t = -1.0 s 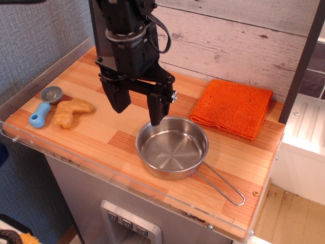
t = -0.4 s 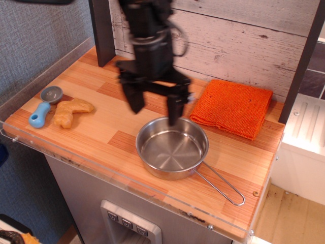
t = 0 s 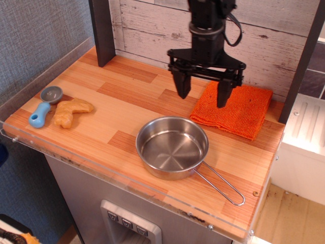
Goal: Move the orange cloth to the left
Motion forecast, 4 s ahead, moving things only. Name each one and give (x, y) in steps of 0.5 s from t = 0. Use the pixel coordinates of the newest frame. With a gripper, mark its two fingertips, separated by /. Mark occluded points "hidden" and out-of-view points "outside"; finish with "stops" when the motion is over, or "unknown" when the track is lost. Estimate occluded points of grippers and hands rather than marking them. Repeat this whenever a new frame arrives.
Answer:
orange cloth: (232, 108) (232, 108) (233, 108) (227, 108) (221, 108) (175, 96) (133, 86) (129, 86) (129, 86)
black robot gripper: (183, 98)/(220, 107) (194, 103)/(229, 110) (213, 108)/(248, 116) (207, 108)/(240, 118) (202, 107)/(233, 119) (157, 95)/(184, 106) (115, 86)/(139, 96) (110, 79)/(134, 88) (102, 47)/(129, 57)

